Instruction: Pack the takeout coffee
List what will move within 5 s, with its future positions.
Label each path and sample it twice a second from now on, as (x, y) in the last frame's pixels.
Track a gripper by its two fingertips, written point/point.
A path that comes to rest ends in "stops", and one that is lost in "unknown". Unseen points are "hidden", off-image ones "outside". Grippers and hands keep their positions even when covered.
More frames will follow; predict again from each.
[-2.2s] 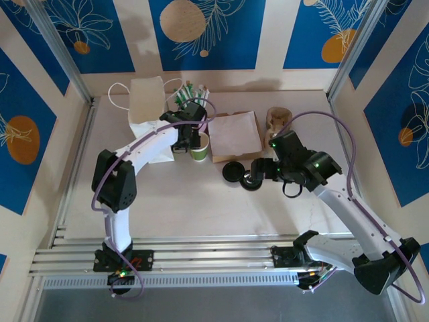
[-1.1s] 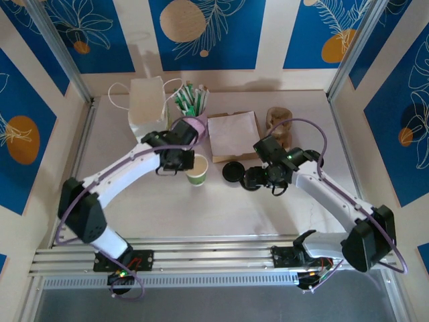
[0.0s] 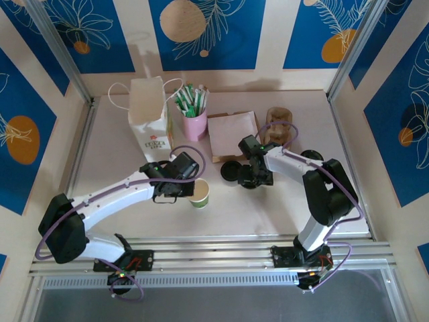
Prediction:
black cup lid: (249, 178) (248, 176) (249, 176) (250, 177) (251, 177) (238, 178) (216, 184) (206, 187) (199, 188) stops
robot's left gripper: (187, 189)/(187, 189) (187, 189)/(188, 189) (185, 189)/(191, 188) (176, 165)/(193, 165) (137, 154)/(158, 155) (119, 168)/(141, 170) stops
robot's right gripper: (244, 182)/(263, 182) (241, 177)/(259, 177) (242, 175)/(259, 175) (245, 175)/(260, 176) (245, 176)/(260, 176) (232, 177)/(247, 173) (209, 186)/(224, 179) (196, 192)/(210, 183) (193, 192)/(208, 184) stops

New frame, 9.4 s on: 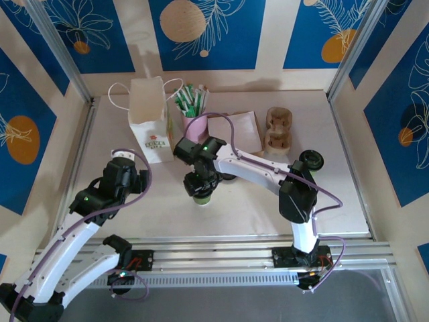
green paper cup: (202, 191) (202, 191) (202, 190) (233, 183) (263, 176) (282, 172) (284, 173) stops
black cup lid: (202, 187) (202, 187) (202, 186) (234, 179) (265, 173) (284, 169) (286, 169) stops
robot's right gripper: (196, 191)/(211, 183) (196, 192)/(211, 184) (197, 190)/(211, 182) (215, 183)/(230, 176) (263, 169)/(280, 169) (280, 166)/(297, 170) (281, 169)/(298, 173) (279, 169)/(299, 173) (280, 160)/(301, 165) (276, 132)/(294, 135) (271, 125)/(287, 126)

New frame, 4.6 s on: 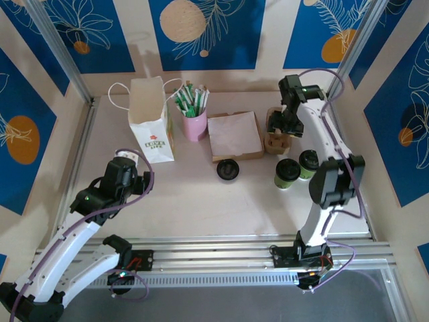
brown pulp cup carrier: (278, 129) (278, 129) (278, 129) (278, 129) (278, 129) (278, 129) (279, 127) (280, 120) (275, 113) (262, 146) (248, 180)
robot's left gripper: (124, 171)/(147, 174) (124, 170)/(148, 173) (125, 171)/(148, 173) (125, 171)/(148, 174) (125, 171)/(148, 173) (125, 171)/(148, 173) (125, 170)/(148, 173) (125, 170)/(148, 173) (123, 170)/(147, 172) (114, 166)/(139, 166) (100, 138)/(128, 136)
robot's right gripper: (274, 132)/(291, 135) (272, 125)/(287, 126) (274, 131)/(286, 132) (275, 129)/(287, 130) (275, 130)/(284, 131) (276, 129)/(283, 130) (277, 127)/(284, 128) (279, 122)/(286, 123) (268, 109)/(276, 109) (241, 159)/(249, 157) (240, 199)/(248, 197)

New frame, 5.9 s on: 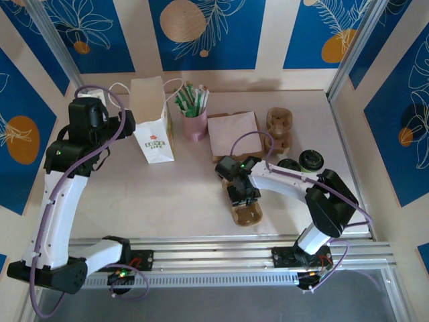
floral paper bag: (151, 120) (151, 120) (151, 120) (151, 120) (150, 121) (129, 168) (126, 186) (127, 188) (128, 187) (131, 184) (145, 177)
robot's left gripper: (99, 122)/(126, 116) (100, 123)/(127, 117) (88, 109)/(115, 101) (95, 95)/(116, 88) (111, 99)/(112, 99) (110, 131)/(111, 131) (116, 147)/(116, 147) (113, 148)/(113, 147) (112, 150)/(113, 150) (112, 150)/(113, 148) (91, 144)/(102, 137)
robot's right gripper: (239, 202)/(248, 199) (243, 195)/(259, 192) (196, 159)/(215, 155) (206, 179)/(225, 172) (221, 190)/(239, 184) (191, 174)/(211, 171) (161, 165)/(181, 170) (162, 182)/(179, 191) (153, 182)/(168, 190) (155, 183)/(159, 184) (166, 167)/(168, 168)

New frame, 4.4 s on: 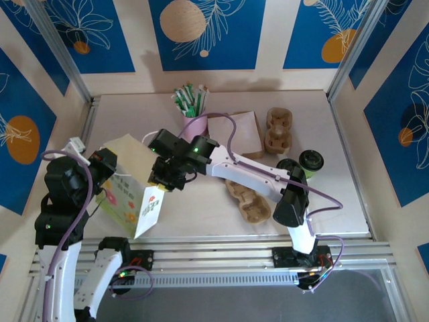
floral paper bag: (129, 186) (142, 178) (155, 171) (164, 172) (167, 171) stops
robot's left gripper: (113, 150)/(113, 150) (94, 143)/(104, 136) (99, 151)/(114, 142) (115, 169)/(133, 160) (115, 168)/(135, 161) (120, 156)/(140, 151) (129, 156)/(143, 152) (133, 157)/(144, 154) stops
robot's right gripper: (154, 183)/(160, 186) (163, 171)/(164, 171) (183, 161)/(184, 161) (194, 160)/(197, 160) (193, 160)/(211, 155) (230, 168)/(250, 171) (240, 185)/(256, 193) (241, 187)/(255, 195) (242, 192)/(255, 200) (238, 188)/(253, 188) (243, 194)/(256, 191)

